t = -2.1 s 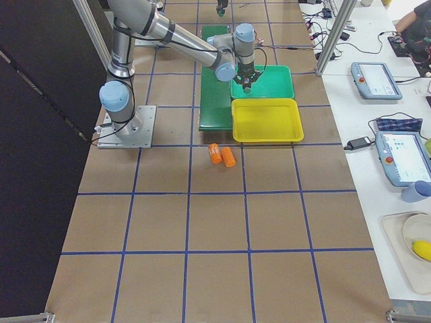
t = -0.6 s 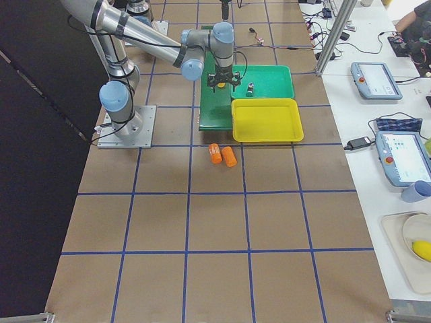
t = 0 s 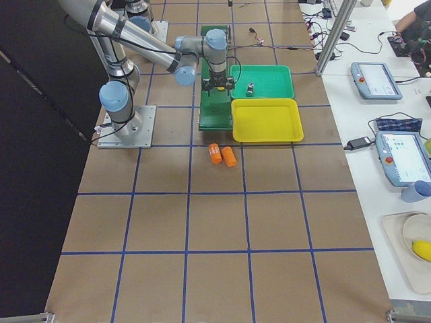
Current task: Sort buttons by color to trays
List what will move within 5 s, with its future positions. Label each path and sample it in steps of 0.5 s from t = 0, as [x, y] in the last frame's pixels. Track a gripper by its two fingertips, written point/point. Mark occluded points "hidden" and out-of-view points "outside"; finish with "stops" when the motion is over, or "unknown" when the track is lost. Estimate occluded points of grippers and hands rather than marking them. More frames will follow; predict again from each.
yellow push button: [221, 86] [221, 88] [221, 90] [222, 92] [231, 94] [239, 97] [248, 100] [247, 103] [247, 107] [247, 110] [246, 110]
robot's left gripper: [229, 0]/[231, 7] outside stops
robot's right gripper: [210, 96]/[228, 95] [210, 96]/[227, 96] [209, 94]/[227, 93] [210, 95]/[226, 94] [216, 96]/[223, 96] [230, 92]/[236, 91] [245, 103]/[251, 102] [240, 108]/[252, 108] [226, 93]/[244, 92] [215, 92]/[232, 92] [211, 94]/[229, 94]

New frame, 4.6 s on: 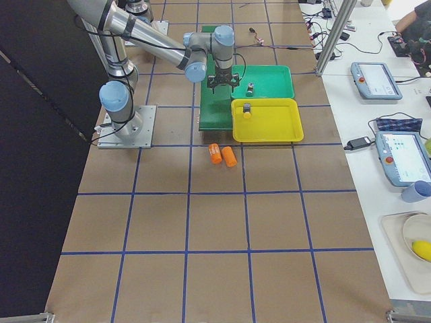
yellow push button: hidden hidden [223, 85] [223, 87] [223, 89] [223, 90] [222, 92] [233, 98] [248, 105] [251, 114] [253, 118]
robot's right gripper: [214, 93]/[232, 92] [211, 94]/[229, 94] [211, 93]/[228, 94] [211, 94]/[228, 94] [211, 94]/[228, 95] [213, 94]/[230, 95] [215, 95]/[229, 95] [226, 95]/[234, 94] [245, 109]/[253, 108] [249, 117]/[258, 117] [239, 104]/[257, 101]

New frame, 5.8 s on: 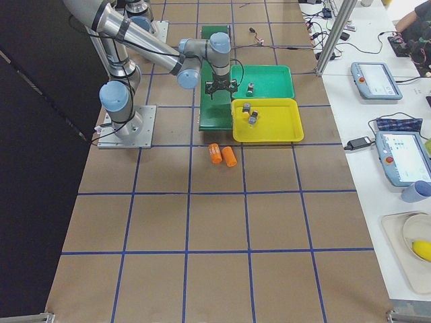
green push button: hidden hidden hidden [224, 88] [224, 90] [222, 92] [228, 87] [242, 74] [247, 75] [250, 77] [252, 79]
robot's right gripper: [213, 99]/[230, 98] [212, 99]/[229, 99] [212, 99]/[230, 99] [212, 97]/[230, 97] [213, 93]/[230, 93] [214, 93]/[230, 93] [223, 91]/[230, 90] [240, 78]/[246, 76] [250, 76]/[257, 74] [250, 79]/[257, 78] [250, 81]/[256, 80]

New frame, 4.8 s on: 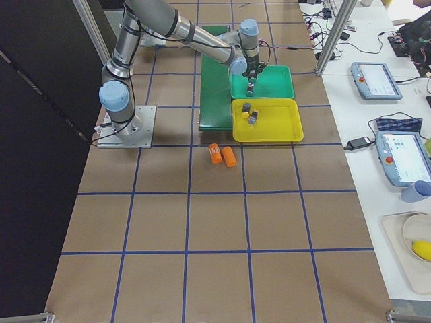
robot's right gripper: [250, 80]/[256, 79] [248, 81]/[257, 79] [242, 72]/[258, 70] [225, 52]/[243, 51] [213, 42]/[232, 41] [220, 36]/[240, 36] [219, 33]/[235, 40] [219, 37]/[230, 48] [222, 41]/[229, 53] stops

